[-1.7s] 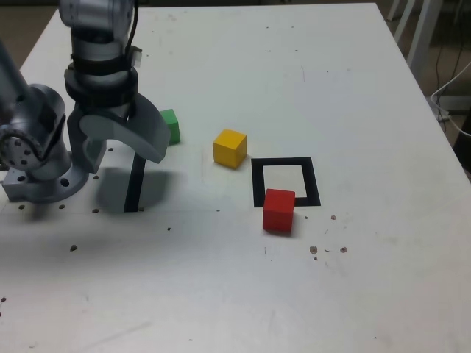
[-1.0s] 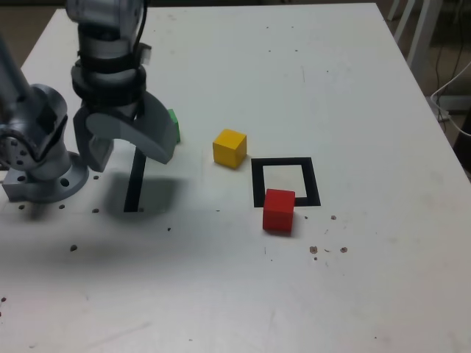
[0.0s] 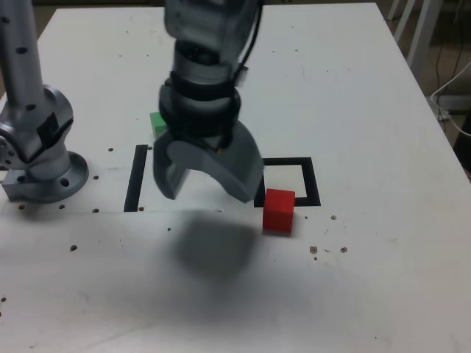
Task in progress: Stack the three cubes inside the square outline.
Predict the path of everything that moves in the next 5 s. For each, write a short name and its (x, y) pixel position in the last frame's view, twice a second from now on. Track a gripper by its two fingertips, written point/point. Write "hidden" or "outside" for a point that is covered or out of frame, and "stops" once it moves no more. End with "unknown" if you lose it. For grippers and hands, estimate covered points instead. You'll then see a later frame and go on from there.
red cube: (279, 210) (279, 210) (279, 210) (279, 210) (277, 210) (272, 205) (275, 184) (285, 168) (284, 170) stops
gripper: (249, 210)/(182, 187) (287, 208)/(218, 185) (303, 230)/(237, 204) (284, 236)/(247, 220) (276, 231)/(255, 222) (275, 229)/(254, 220) (282, 205)/(261, 199) (291, 187)/(270, 183) (289, 187)/(269, 183) (318, 197)/(268, 187) (317, 181)/(257, 171)

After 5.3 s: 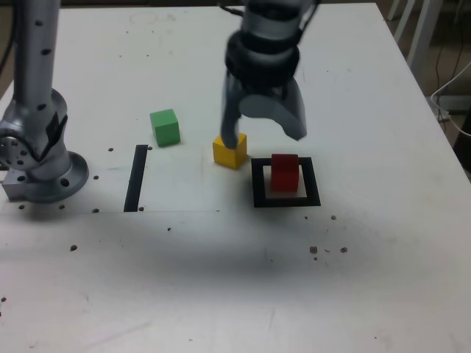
yellow cube: (230, 149) (230, 149) (230, 149) (230, 148) (233, 144) (236, 141) (247, 142) (263, 146) (279, 149) (283, 151) (288, 152)
gripper: (300, 146)/(237, 138) (267, 147)/(208, 128) (257, 155)/(203, 136) (238, 168)/(209, 156) (231, 166)/(214, 158) (233, 162)/(215, 155) (258, 154)/(238, 147) (272, 155)/(251, 149) (288, 169)/(267, 163) (290, 169)/(269, 163) (327, 177)/(270, 162)

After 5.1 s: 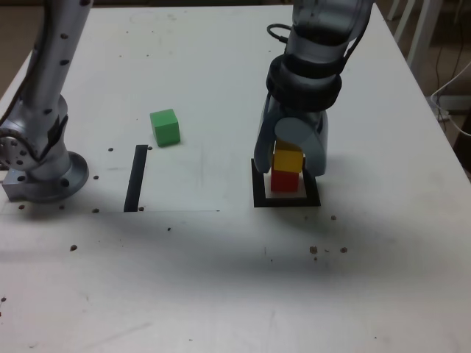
green cube: (166, 128) (166, 128) (166, 128) (166, 128) (166, 128) (165, 128) (168, 125) (195, 110) (223, 96) (254, 103) (283, 121)
gripper: (330, 177)/(270, 162) (318, 152)/(254, 139) (239, 116)/(177, 108) (192, 121)/(135, 115) (183, 134)/(136, 130) (162, 137)/(144, 135) (162, 138)/(145, 136) (194, 121)/(175, 118) (232, 106)/(211, 102) (270, 116)/(248, 110) (292, 134)/(270, 128)

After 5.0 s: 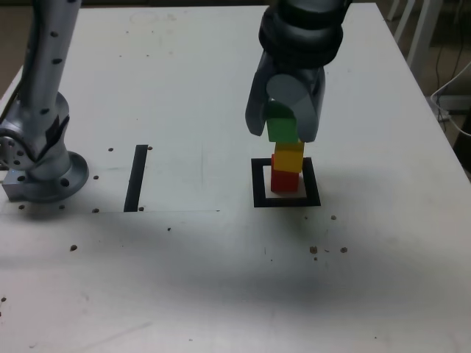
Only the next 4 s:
green cube: (283, 121) (286, 129) (289, 129) stops
gripper: (292, 134)/(270, 128) (292, 141)/(271, 134) (327, 150)/(272, 132) (327, 150)/(264, 130) (281, 109)/(213, 95) (219, 132)/(153, 116) (199, 164)/(135, 149) (183, 172)/(120, 157) (172, 177)/(111, 162)

